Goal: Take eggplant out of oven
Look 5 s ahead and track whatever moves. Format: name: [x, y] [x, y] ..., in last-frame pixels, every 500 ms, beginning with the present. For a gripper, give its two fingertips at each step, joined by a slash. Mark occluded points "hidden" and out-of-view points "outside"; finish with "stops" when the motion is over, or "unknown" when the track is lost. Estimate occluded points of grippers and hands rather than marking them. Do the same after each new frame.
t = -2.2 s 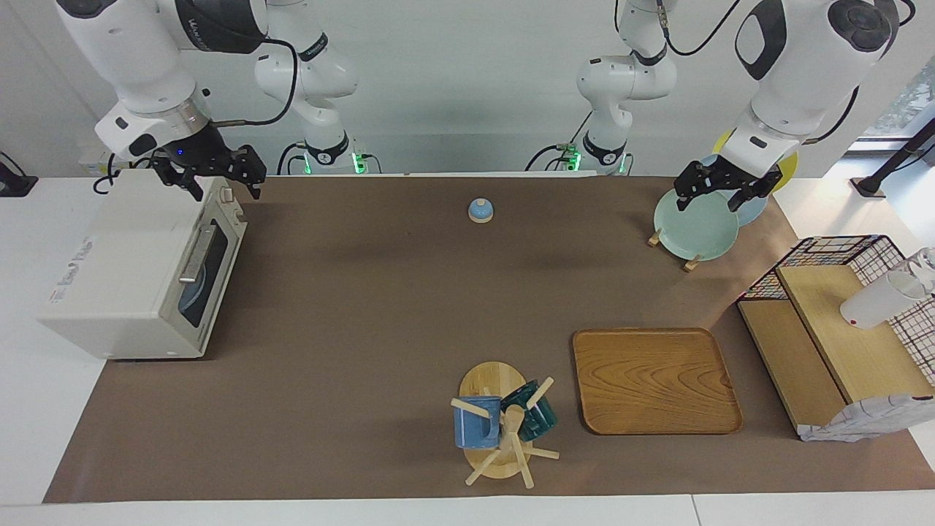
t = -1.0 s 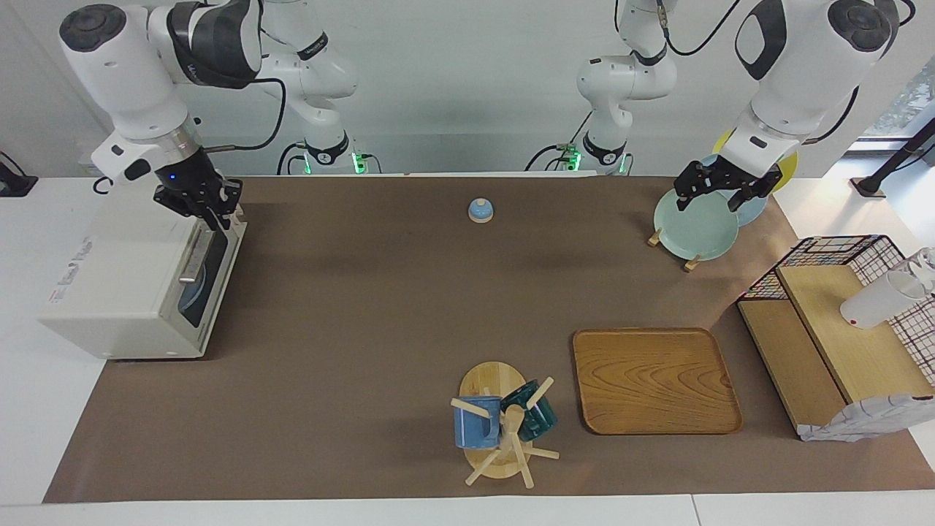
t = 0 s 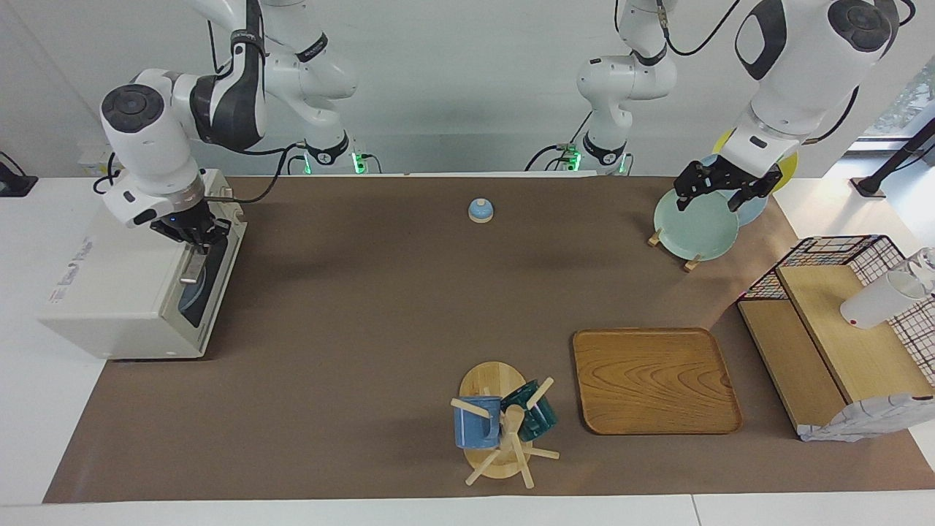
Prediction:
toaster oven door: [213, 273] [227, 276] [249, 289] [256, 295] stops
light blue plate: [178, 282] [179, 282] [197, 284] [206, 286] [209, 286] [209, 286] [209, 286] [211, 287] [220, 289] [334, 278] [424, 275]
dark purple eggplant: hidden [156, 287] [176, 289] [191, 291] [193, 291] [193, 291] [193, 291] [198, 289] [228, 278] [322, 279] [410, 276]
robot's right gripper: [203, 250]/[203, 250] [250, 263]/[250, 263] [287, 292]/[287, 292] [297, 304]/[297, 304] [297, 293]/[306, 293] [252, 283]/[283, 285] [248, 278]/[277, 279] [241, 279]/[266, 279] [264, 276]/[266, 276] [384, 262]/[385, 262] [492, 278]/[493, 278]

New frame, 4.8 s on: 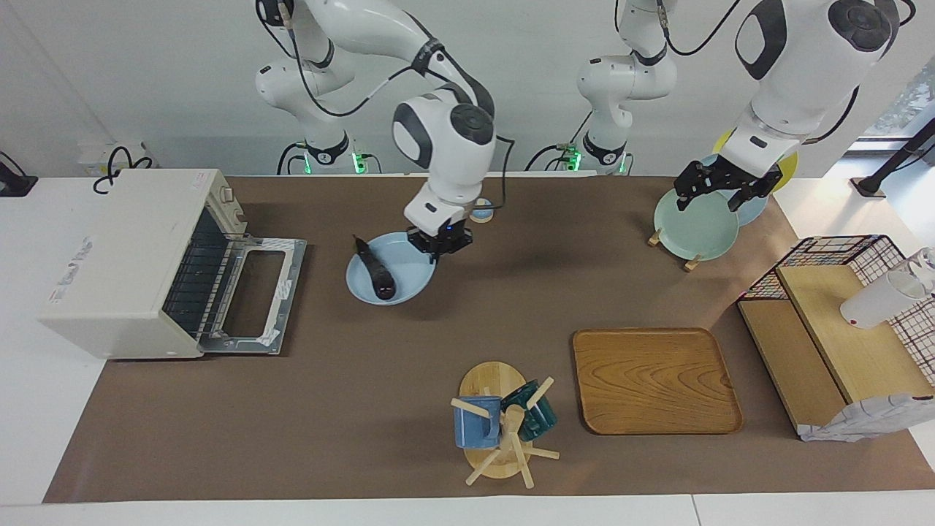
toaster oven door: [256, 295] [256, 295] [256, 295] [256, 295] [256, 295] [256, 295] [256, 295] [244, 289] [228, 280] [216, 273] [213, 273]
light blue plate: [390, 269] [455, 281] [469, 284] stops
dark purple eggplant: [375, 270] [442, 281] [470, 282] stops
robot's left gripper: [684, 207]/[732, 206] [684, 207]/[732, 206] [684, 207]/[732, 206] [684, 207]/[732, 206] [682, 210]/[730, 210] [612, 221]/[660, 225] [514, 261]/[558, 267] [475, 280]/[514, 285] [460, 286]/[498, 291] [459, 286]/[494, 290] [468, 289]/[482, 290]
robot's right gripper: [449, 266]/[450, 266] [505, 281]/[506, 281] [513, 283]/[533, 284] [425, 287]/[425, 287] [311, 295]/[311, 295] [312, 293]/[312, 293] [304, 290]/[304, 290] [298, 290]/[298, 290] [253, 259]/[254, 259] [209, 243]/[210, 243] [210, 196]/[231, 195]

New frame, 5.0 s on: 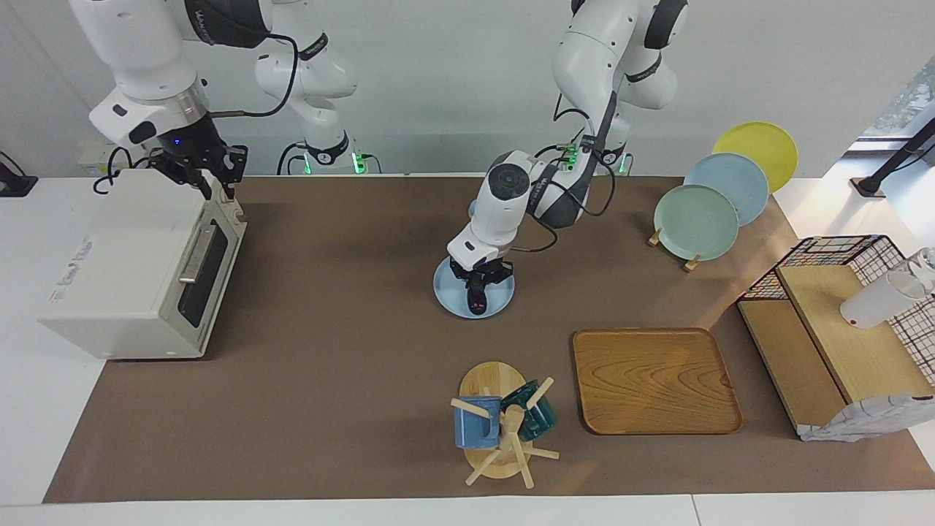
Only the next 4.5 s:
dark purple eggplant: [476, 283] [489, 290] [600, 329] [656, 366] stops
robot's left gripper: [467, 288]/[482, 290] [488, 297]/[502, 297] [591, 326]/[606, 325] [648, 368]/[662, 368] [640, 371]/[660, 370] [651, 351]/[694, 350] [682, 280]/[729, 278] [674, 222]/[719, 219] [665, 210]/[709, 206] [670, 197]/[716, 193]
robot's right gripper: [209, 196]/[230, 195] [193, 201]/[247, 199] [197, 203]/[251, 200] [192, 202]/[246, 200] stops

